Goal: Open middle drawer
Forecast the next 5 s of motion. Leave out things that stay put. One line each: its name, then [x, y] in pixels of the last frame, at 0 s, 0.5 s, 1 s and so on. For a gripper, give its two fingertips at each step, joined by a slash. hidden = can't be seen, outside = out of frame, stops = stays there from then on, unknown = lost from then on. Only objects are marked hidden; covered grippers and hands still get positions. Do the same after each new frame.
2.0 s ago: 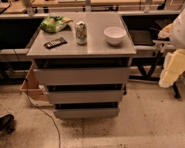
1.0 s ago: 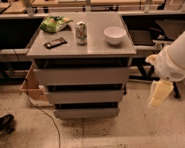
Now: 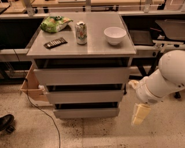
robot gripper: [129, 83]/[134, 125] [123, 90]/[125, 129] [116, 94]/[115, 130] [107, 97]/[103, 129] [104, 97]/[99, 128] [104, 96]/[98, 126] [102, 92]/[95, 120] [101, 91]/[94, 116] [102, 87]/[93, 111] [101, 86]/[93, 106] [97, 88]/[93, 100]

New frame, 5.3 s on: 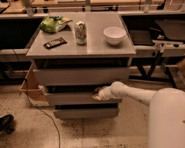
grey drawer: [84, 95] [85, 96] [85, 97] [85, 98] [85, 99] [85, 101] stops
robot gripper: [95, 90]/[92, 97] [94, 93]/[93, 99] [94, 96]/[93, 101] [94, 97]/[92, 102] [94, 98]/[91, 107] [96, 102]/[95, 125] [98, 106]/[97, 136] [98, 105]/[97, 123] [96, 104]/[96, 108] [93, 100]/[93, 102] [92, 99]/[92, 101]

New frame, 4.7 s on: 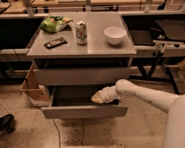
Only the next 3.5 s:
grey drawer: [85, 102] [85, 102] [85, 102] [85, 106] [85, 108] [85, 110] [85, 111] [85, 111]
robot gripper: [92, 98]/[92, 99] [92, 100]/[91, 102] [90, 103]/[90, 105] [90, 109]/[90, 111] [91, 114]/[91, 116] [91, 117]/[91, 119] [92, 121]/[92, 123] [94, 119]/[95, 121]

